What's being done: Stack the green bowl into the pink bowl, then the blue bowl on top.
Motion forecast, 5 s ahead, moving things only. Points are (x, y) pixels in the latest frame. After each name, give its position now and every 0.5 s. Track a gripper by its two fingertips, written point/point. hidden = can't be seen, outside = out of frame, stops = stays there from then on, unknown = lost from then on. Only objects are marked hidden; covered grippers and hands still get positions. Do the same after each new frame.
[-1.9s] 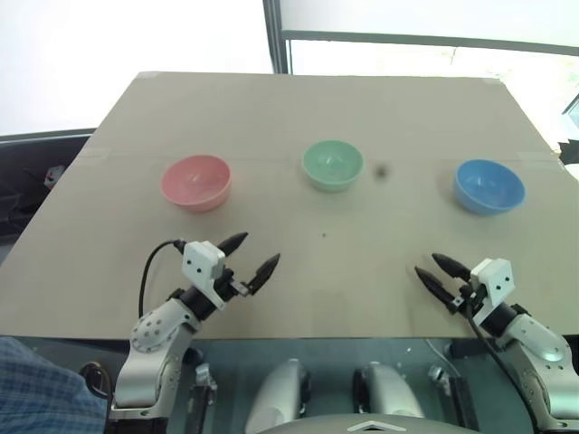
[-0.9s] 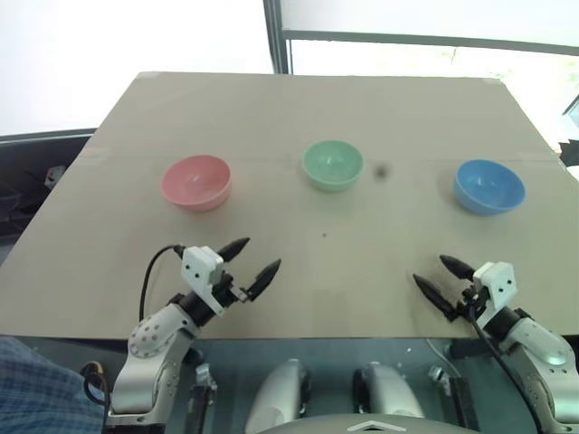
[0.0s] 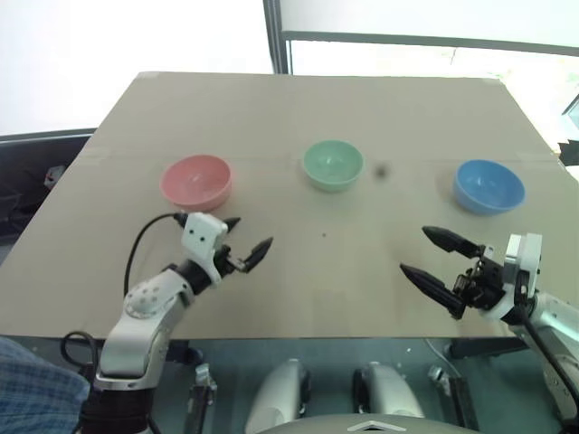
pink bowl: (196, 183) (196, 183) (196, 183) (194, 180) (267, 199) (303, 225) (306, 231) (306, 231) (308, 225) (300, 231) (305, 235)
left gripper: (241, 218)/(272, 238) (210, 192)/(240, 203) (202, 189)/(233, 210) (212, 193)/(229, 202) (275, 219)/(284, 229) (308, 243)/(307, 261) (319, 227)/(314, 268) (308, 165)/(312, 208) (322, 156)/(326, 192) (332, 161)/(338, 194) (329, 167)/(334, 203)
right gripper: (422, 227)/(400, 264) (415, 215)/(394, 254) (414, 214)/(391, 253) (422, 211)/(395, 250) (425, 209)/(398, 248) (426, 212)/(399, 249) (427, 215)/(400, 252) (427, 214)/(400, 251) (427, 209)/(399, 246) (430, 211)/(402, 247) (435, 205)/(406, 241)

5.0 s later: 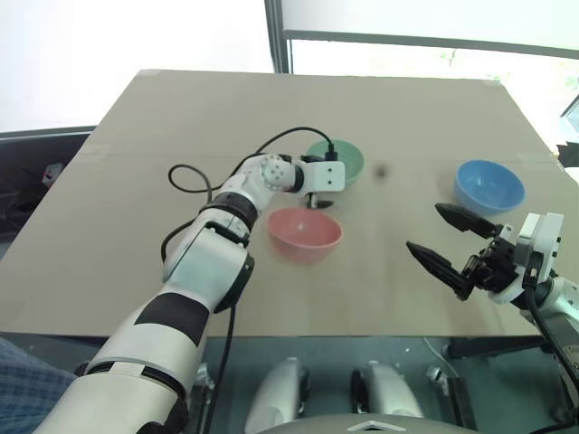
pink bowl: (305, 235) (298, 244) (299, 245) (299, 245) (299, 245) (297, 246) (297, 246) (296, 247) (293, 248) stops
green bowl: (333, 165) (327, 158) (328, 159) (322, 173) (315, 186) (301, 231) (297, 240) (296, 240) (293, 242) stops
blue bowl: (489, 187) (489, 187) (489, 187) (489, 187) (489, 187) (489, 187) (489, 187) (487, 185) (484, 180) (481, 175) (415, 173)
left gripper: (329, 167)/(334, 203) (329, 176)/(332, 185) (330, 177)/(333, 186) (313, 192)/(317, 206) (297, 206)/(301, 226) (309, 233)/(288, 266) (293, 192)/(286, 225) (270, 172)/(277, 204) (256, 179)/(265, 212) (242, 186)/(254, 221) (237, 186)/(249, 221)
right gripper: (435, 205)/(406, 241) (444, 203)/(413, 238) (446, 207)/(414, 241) (447, 209)/(416, 243) (449, 211)/(417, 245) (449, 211)/(417, 245) (457, 206)/(423, 237) (466, 197)/(436, 224) (468, 191)/(444, 211) (469, 184)/(453, 197) (411, 190)/(395, 203)

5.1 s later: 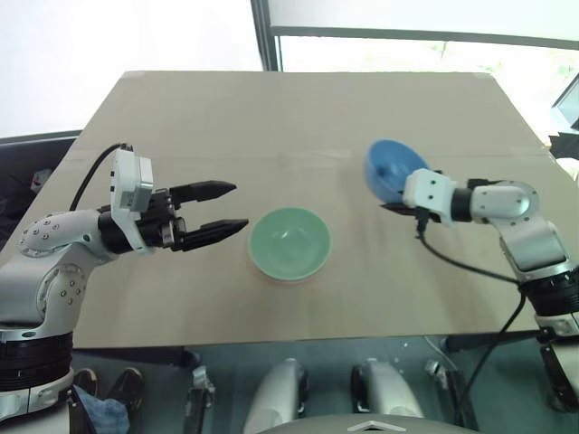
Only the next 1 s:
blue bowl: (398, 173) (315, 210) (295, 231)
left gripper: (237, 186)/(249, 221) (222, 197)/(233, 231) (214, 196)/(223, 230)
right gripper: (396, 192)/(380, 205) (317, 235)/(308, 253) (301, 206)/(303, 261)

